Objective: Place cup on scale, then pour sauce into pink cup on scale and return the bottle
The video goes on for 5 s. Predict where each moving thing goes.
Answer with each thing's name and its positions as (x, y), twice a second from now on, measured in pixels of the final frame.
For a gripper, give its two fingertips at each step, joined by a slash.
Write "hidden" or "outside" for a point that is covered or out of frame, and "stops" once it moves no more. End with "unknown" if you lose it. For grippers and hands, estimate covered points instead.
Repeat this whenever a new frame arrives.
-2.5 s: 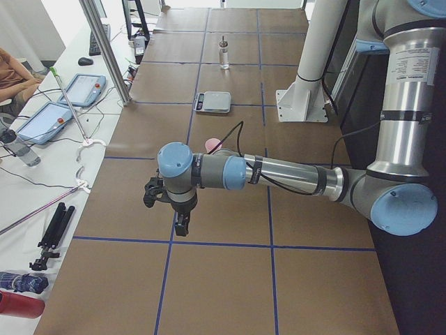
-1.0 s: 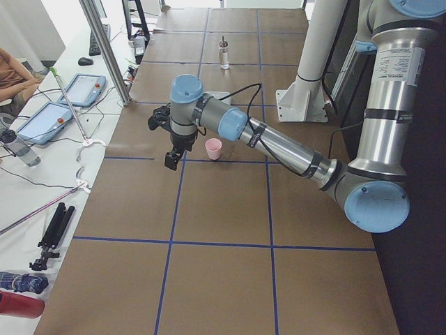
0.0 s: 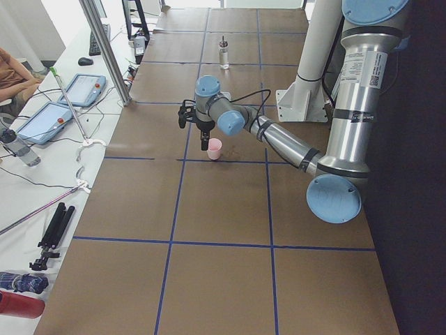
pink cup: (213, 149) (213, 149) (213, 149) (213, 149) (213, 145) (212, 136) (211, 116) (210, 90) (213, 92) (215, 93) (216, 94)
robot's left gripper: (205, 150)/(205, 133) (211, 154)/(210, 138) (214, 158)/(213, 143) (214, 160)/(214, 145) (214, 158)/(214, 151) (214, 147)/(214, 146) (211, 116)/(211, 115) (214, 92)/(213, 91) (217, 91)/(217, 90) (218, 94)/(218, 93) (219, 95)/(218, 93)

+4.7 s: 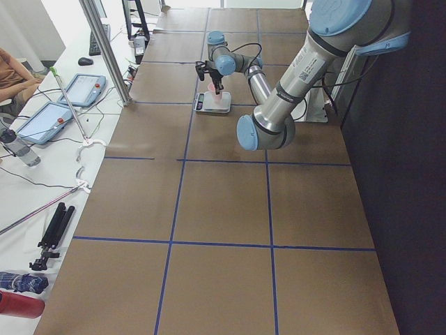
robot's left gripper: (218, 94)/(218, 94) (220, 95)/(217, 89) (218, 87)/(214, 75) (215, 87)/(212, 74) (214, 92)/(214, 78) (211, 101)/(212, 87) (211, 113)/(215, 99) (206, 127)/(215, 115) (196, 143)/(211, 133) (189, 151)/(205, 142) (188, 152)/(205, 143)
robot's right gripper: outside outside outside outside (239, 16)/(242, 11) (241, 36)/(244, 29) (240, 45)/(243, 37) (237, 50)/(238, 42) (235, 57)/(236, 49) (234, 60)/(235, 52) (232, 58)/(233, 50)

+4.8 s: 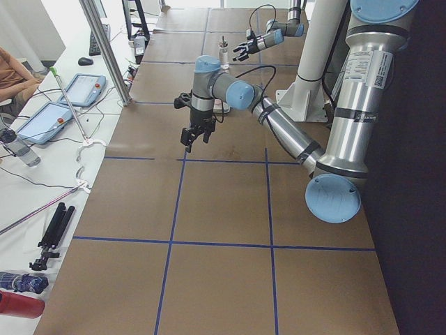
clear sauce bottle with spout: (224, 55) (224, 55) (224, 55) (224, 55) (224, 55) (224, 55) (224, 55) (223, 54) (218, 50) (215, 41) (212, 38)
robot's left gripper: (189, 152)/(205, 143) (188, 152)/(205, 143) (188, 151)/(204, 143) (187, 151)/(203, 142) (186, 150)/(202, 142) (186, 150)/(202, 142) (185, 150)/(202, 141) (185, 149)/(201, 141) (184, 148)/(200, 140) (183, 148)/(200, 139) (176, 153)/(194, 146)
robot's right gripper: (233, 59)/(234, 51) (230, 57)/(231, 49) (228, 60)/(229, 52) (226, 60)/(227, 51) (224, 59)/(226, 51) (223, 59)/(224, 51) (221, 59)/(223, 51) (219, 59)/(221, 53) (214, 56)/(214, 50) (211, 47)/(211, 40) (209, 46)/(208, 38)

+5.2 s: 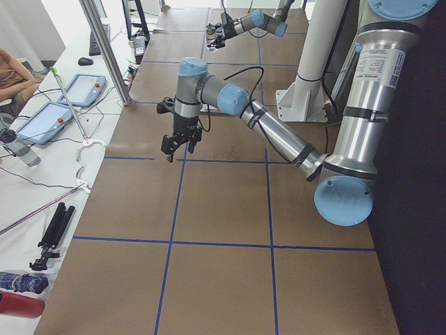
clear sauce bottle with spout: (211, 37) (209, 40) (208, 45) (209, 50) (209, 54) (210, 57) (211, 60) (211, 61) stops
robot's left gripper: (171, 161)/(190, 153) (159, 189)/(180, 177) (154, 212)/(175, 199) (155, 219)/(176, 205) (156, 228)/(177, 213) (157, 232)/(178, 216) (157, 234)/(178, 218) stops
robot's right gripper: (208, 46)/(207, 37) (204, 48)/(203, 38) (204, 51)/(202, 41) (204, 58)/(203, 46) (206, 60)/(205, 48) (206, 61)/(204, 50) (206, 63)/(203, 52) stops

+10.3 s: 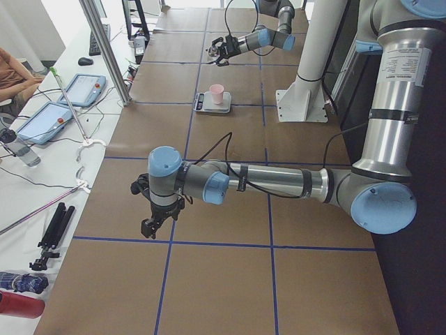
clear sauce bottle with spout: (214, 52) (212, 48) (211, 44) (210, 43) (210, 44) (211, 46) (213, 48) stops
robot's left gripper: (154, 236)/(174, 220) (152, 232)/(173, 216) (152, 228)/(173, 213) (155, 231)/(175, 214) (170, 232)/(187, 213) (172, 232)/(188, 212) (171, 231)/(187, 211) stops
robot's right gripper: (210, 63)/(207, 52) (208, 58)/(207, 48) (206, 50)/(207, 43) (207, 47)/(209, 41) (206, 47)/(208, 41) (206, 50)/(208, 44) (208, 53)/(210, 48) (209, 54)/(211, 48) stops

